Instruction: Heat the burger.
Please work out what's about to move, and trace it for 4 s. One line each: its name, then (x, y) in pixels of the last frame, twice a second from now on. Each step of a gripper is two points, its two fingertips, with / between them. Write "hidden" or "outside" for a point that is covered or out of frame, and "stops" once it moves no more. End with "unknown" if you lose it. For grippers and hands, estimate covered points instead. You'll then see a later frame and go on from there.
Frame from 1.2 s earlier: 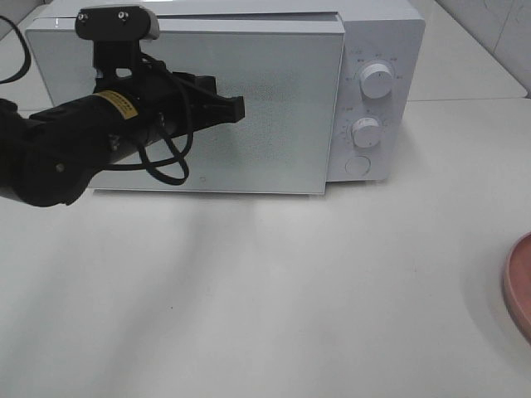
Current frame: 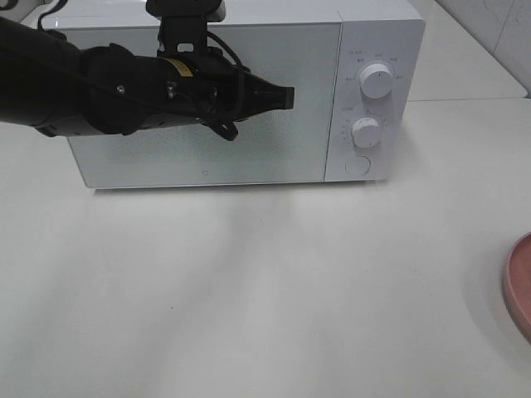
black robot gripper: (292, 98)/(251, 76) (252, 166)/(232, 126) (197, 238)/(194, 176) (65, 195)/(60, 166) outside outside outside outside outside

